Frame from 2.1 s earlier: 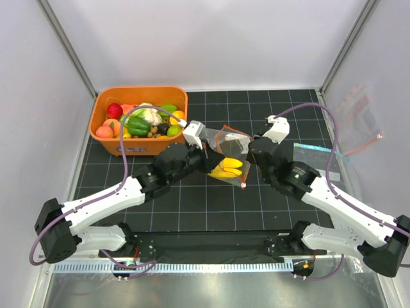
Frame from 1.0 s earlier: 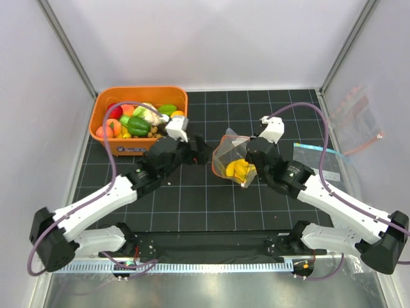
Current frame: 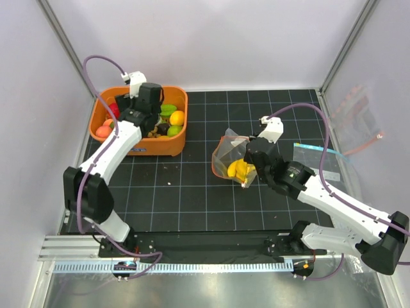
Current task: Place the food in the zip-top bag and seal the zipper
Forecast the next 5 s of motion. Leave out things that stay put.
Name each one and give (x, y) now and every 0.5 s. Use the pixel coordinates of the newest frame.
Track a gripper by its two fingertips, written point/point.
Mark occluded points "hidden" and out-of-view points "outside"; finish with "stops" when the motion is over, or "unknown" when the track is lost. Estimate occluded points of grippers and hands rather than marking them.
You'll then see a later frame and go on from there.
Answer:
red apple: (115, 111) hidden hidden hidden hidden hidden (213, 138) (221, 150) (228, 170) (228, 175) (228, 175)
robot's left gripper: (125, 113)/(147, 106) (113, 112)/(133, 106) (108, 113)/(127, 108) (109, 112)/(121, 107) (136, 104)/(150, 99) (173, 113)/(188, 109) (217, 142)/(232, 147) (224, 150)/(237, 156) (223, 148)/(243, 156) (197, 120)/(220, 125) (143, 110)/(161, 100)
robot's right gripper: (249, 145)/(249, 145) (247, 146)/(247, 146) (248, 145)/(249, 145) (247, 146)/(248, 146) (242, 148)/(243, 148) (241, 148)/(242, 148) (239, 149)/(240, 149) (245, 148)/(245, 148) stops

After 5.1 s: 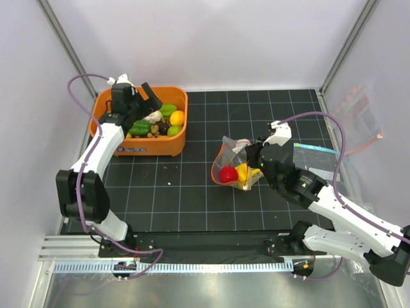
robot's left gripper: (144, 112)/(161, 103) (139, 119)/(159, 113) (141, 118)/(161, 113) (141, 120)/(160, 116) (142, 121)/(162, 118) (151, 126)/(171, 127) (157, 132)/(177, 133) (157, 135)/(177, 136) (150, 136)/(172, 137) (156, 146)/(176, 146) (157, 150)/(177, 149)

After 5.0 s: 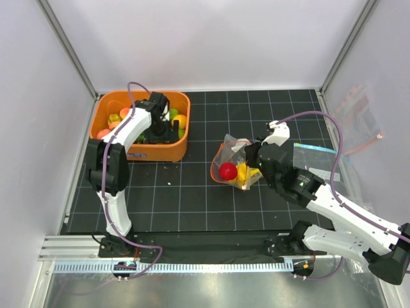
yellow-green mango: hidden hidden hidden hidden (155, 135) (160, 143) (160, 143) (158, 143) (157, 141) (155, 139) (154, 136)
robot's left gripper: (157, 150)/(177, 149) (156, 150)/(175, 148) (155, 150)/(174, 148) (148, 144)/(168, 142) (142, 133)/(161, 129) (144, 131)/(160, 127) (147, 145)/(167, 141) (150, 146)/(169, 144) (153, 143)/(167, 142) (151, 132)/(159, 131) (148, 130)/(157, 128)

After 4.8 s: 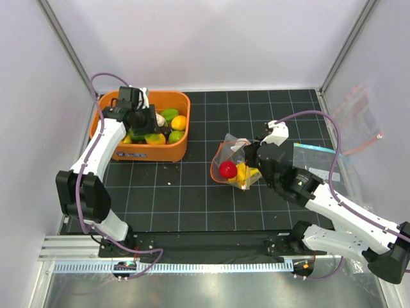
clear zip-top bag with orange zipper: (236, 163) (236, 163) (234, 163) (233, 164) (241, 164) (240, 166) (238, 168) (239, 167) (237, 167) (230, 167) (228, 167)
yellow banana bunch: (243, 173) (243, 173) (242, 174) (240, 175) (248, 177) (247, 179) (244, 180) (244, 179) (241, 179) (233, 179) (231, 179)
red apple: (227, 169) (227, 169) (226, 170) (225, 167) (238, 162) hidden (236, 161) (237, 161) (234, 161) (225, 161) (223, 162)
yellow-green mango: (154, 138) (155, 133) (170, 127) (205, 153) (226, 156) (238, 167) (243, 168) (248, 165) (248, 163) (241, 163) (235, 162)
robot's left gripper: (151, 133)/(159, 131) (149, 125)/(157, 123) (164, 118)/(171, 115) (204, 147)/(211, 147) (222, 148)/(230, 148) (234, 158)/(242, 159) (227, 156)/(245, 161) (204, 154)/(225, 162) (204, 162)/(220, 168) (210, 164)/(211, 164) (181, 149)/(205, 154)
robot's right gripper: (246, 147)/(247, 147) (246, 147)/(247, 147) (243, 148)/(244, 148) (237, 151)/(238, 151) (244, 149)/(245, 150) (248, 150)/(249, 150) (246, 151)/(247, 151) (248, 150)/(249, 150) (248, 150)/(249, 150) (239, 150)/(239, 150) (248, 147)/(249, 147)

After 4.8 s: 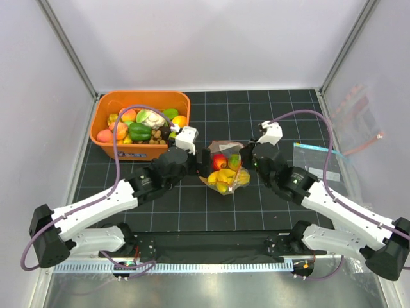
clear zip-top bag with orange zipper: (225, 167) (233, 166) (242, 165) (245, 165) (245, 165) (245, 165) (245, 165) (245, 165) (244, 165) (242, 166) (241, 169)
yellow banana bunch: (227, 179) (239, 178) (250, 177) (254, 177) (254, 177) (254, 177) (254, 177) (252, 177) (252, 177) (250, 179) (248, 180)
red apple: (219, 162) (233, 161) (246, 161) (252, 160) (252, 160) (252, 160) (251, 160) (250, 160) (250, 160) (249, 160) hidden
green bell pepper: (140, 132) hidden hidden (140, 132) (141, 133) (143, 133) (144, 132) (142, 131) (142, 128) (159, 129) (195, 142)
robot's left gripper: (190, 152)/(212, 159) (166, 145)/(190, 146) (166, 122)/(191, 120) (135, 113)/(158, 108) (130, 125)/(150, 119) (136, 130)/(155, 127) (137, 130)/(150, 128) (134, 120)/(147, 117) (133, 120)/(147, 116) (152, 121)/(164, 115) (203, 133)/(215, 130)
robot's right gripper: (242, 150)/(243, 150) (257, 145)/(257, 145) (253, 147)/(254, 147) (253, 147)/(253, 147) (252, 147)/(253, 147) (251, 147)/(252, 147) (252, 147)/(253, 147) (252, 147)/(253, 147) (252, 147)/(252, 147) (247, 148)/(248, 148) (240, 152)/(241, 152)

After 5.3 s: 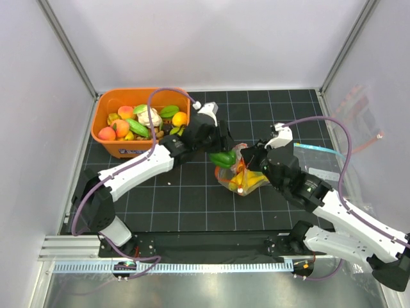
clear zip-top bag with orange zipper: (242, 171) (237, 172) (231, 173) (225, 178) (233, 172) (234, 172) (238, 172) (246, 170) (250, 170) (242, 168) (219, 163)
yellow banana bunch: (247, 181) (243, 184) (238, 184) (228, 191) (238, 185) (240, 185) (244, 185) (254, 184) (258, 183) (246, 182) (209, 180)
red apple: (241, 167) (234, 170) (228, 170) (216, 179) hidden hidden hidden (249, 166) (251, 165) (251, 164) hidden
yellow-green mango: hidden (250, 173) (243, 173) (237, 176) (244, 170) (246, 171) (250, 172) (260, 172) (263, 172) (251, 171) (216, 167)
green bell pepper: (223, 158) (221, 162) (218, 166) (220, 168) (224, 169) (226, 171) (226, 171) (233, 169) (236, 169) (230, 165) (214, 153)
robot's left gripper: (221, 144)/(234, 143) (219, 141)/(232, 141) (215, 145)/(228, 147) (216, 145)/(230, 148) (221, 147)/(235, 151) (225, 150)/(239, 154) (224, 150)/(243, 156) (207, 138)/(230, 144) (204, 156)/(222, 162) (219, 164)/(220, 164) (208, 155)/(208, 155)
robot's right gripper: (242, 150)/(243, 150) (237, 151)/(238, 151) (234, 153)/(235, 153) (233, 154)/(233, 155) (240, 151)/(241, 151) (241, 153)/(242, 153) (245, 153)/(245, 153) (258, 152)/(258, 152) (258, 151)/(259, 152) (258, 152)/(258, 152) (245, 149)/(246, 150)

